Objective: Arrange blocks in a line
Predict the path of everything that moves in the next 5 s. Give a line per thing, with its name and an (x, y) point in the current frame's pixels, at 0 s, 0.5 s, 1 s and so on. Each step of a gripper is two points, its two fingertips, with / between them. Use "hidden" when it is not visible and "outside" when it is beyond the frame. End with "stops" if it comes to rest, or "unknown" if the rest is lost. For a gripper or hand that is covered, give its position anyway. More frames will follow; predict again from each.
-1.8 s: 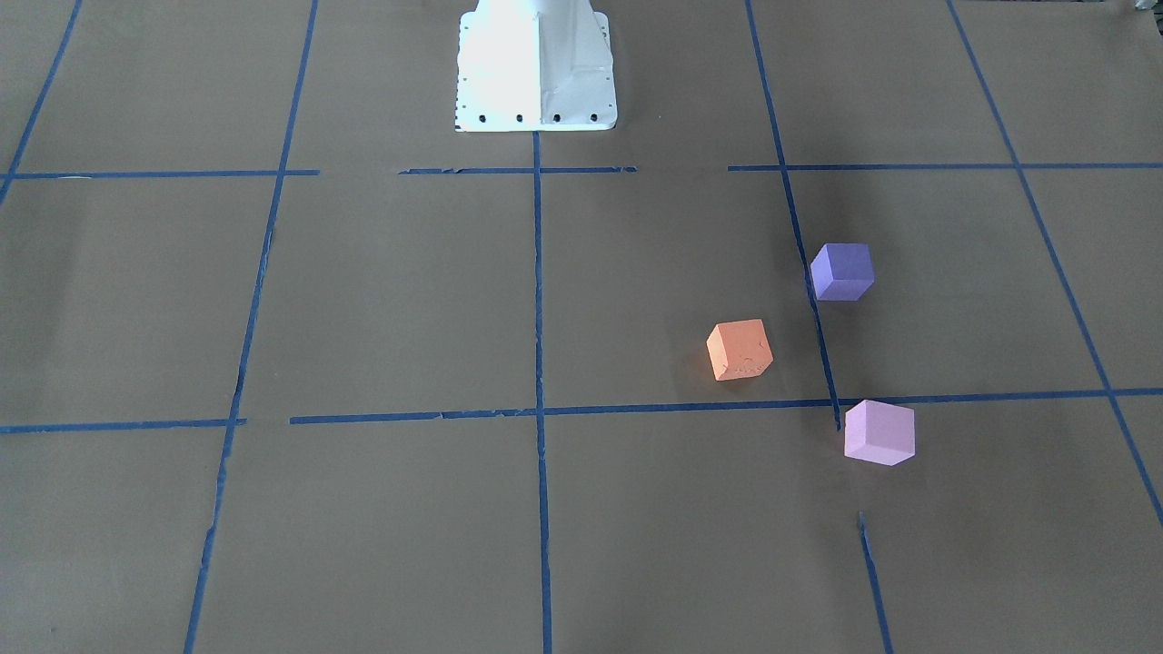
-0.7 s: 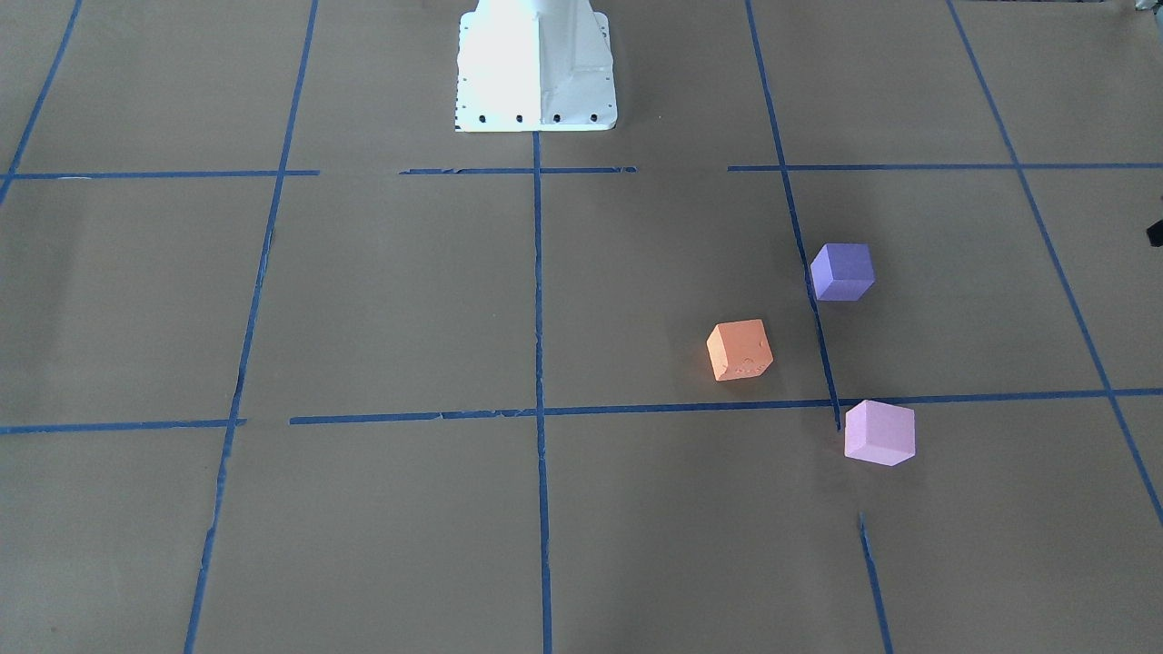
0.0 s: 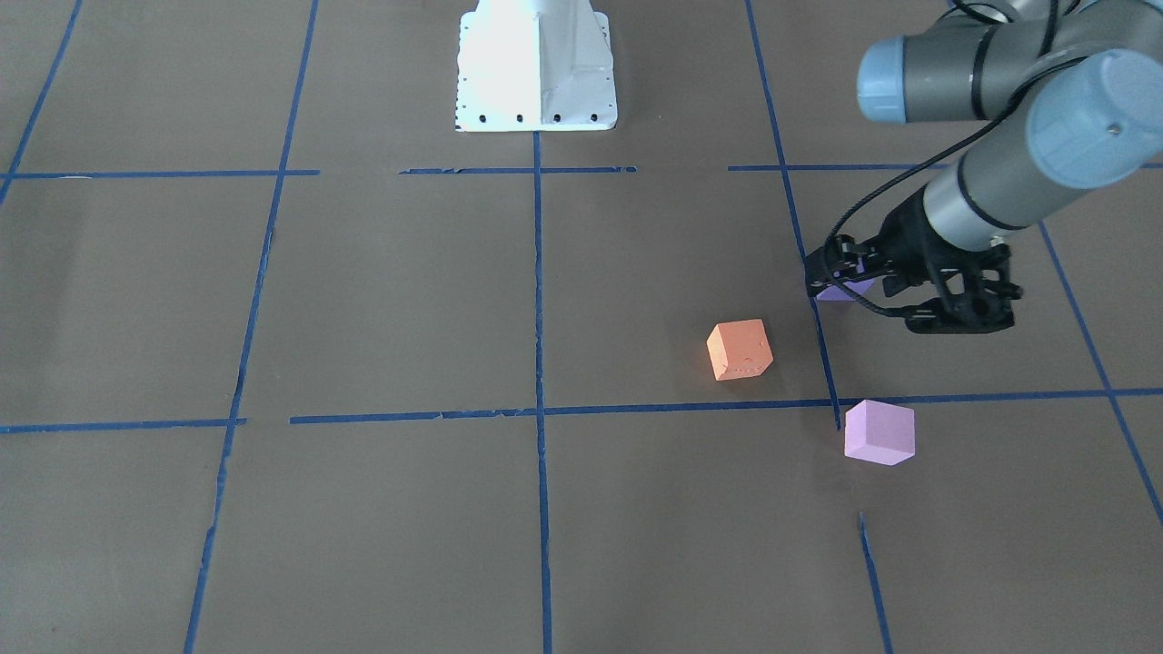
orange cube: (740, 349) (740, 349) (740, 349) (740, 349) (740, 349) (739, 350) (738, 350) (736, 345) (820, 281) (878, 295) (933, 321)
robot's left gripper: (890, 292)/(818, 290) (783, 301)/(718, 305) (766, 319)/(703, 325) (773, 336)/(711, 345) (775, 347)/(713, 357) (767, 350)/(707, 359) (760, 355)/(710, 361) (760, 336)/(724, 339) (831, 273)/(787, 275) (971, 278)/(925, 276) (999, 316)/(955, 317)

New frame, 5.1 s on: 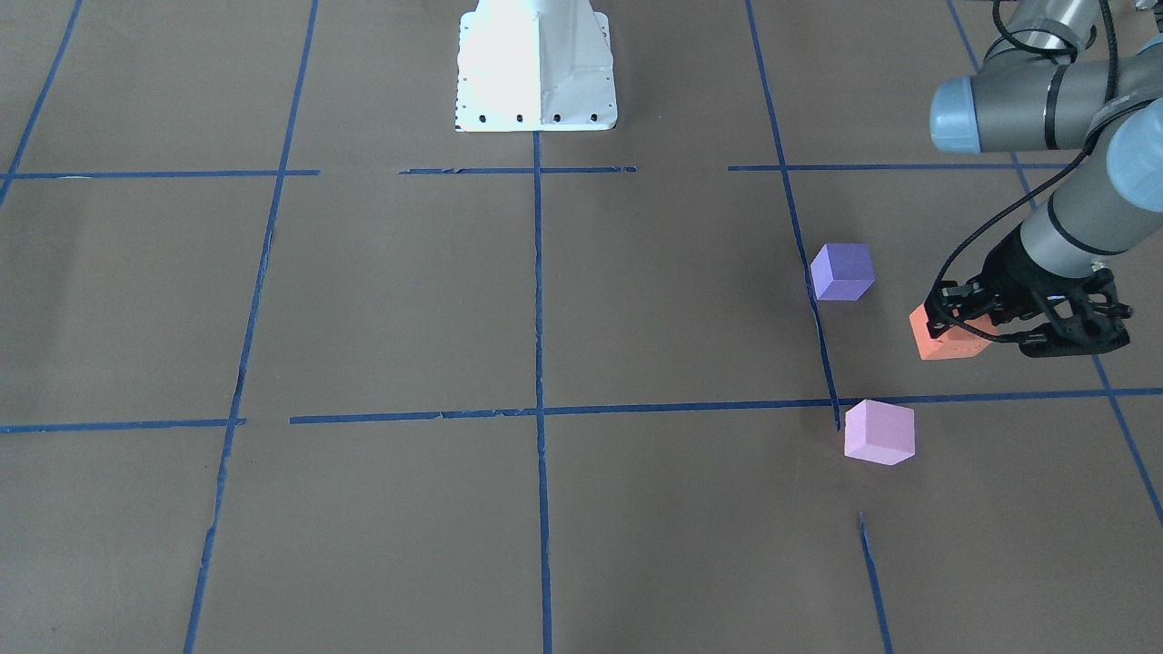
orange cube: (949, 329) (921, 334) (894, 340) (871, 342) (860, 339) stops
robot's left gripper: (980, 330)/(938, 332) (906, 341)/(868, 341) (894, 350)/(857, 349) (885, 351)/(849, 350) (875, 348)/(840, 347) (888, 346)/(830, 344) (922, 340)/(856, 338) (1134, 295)/(1044, 291) outside outside outside

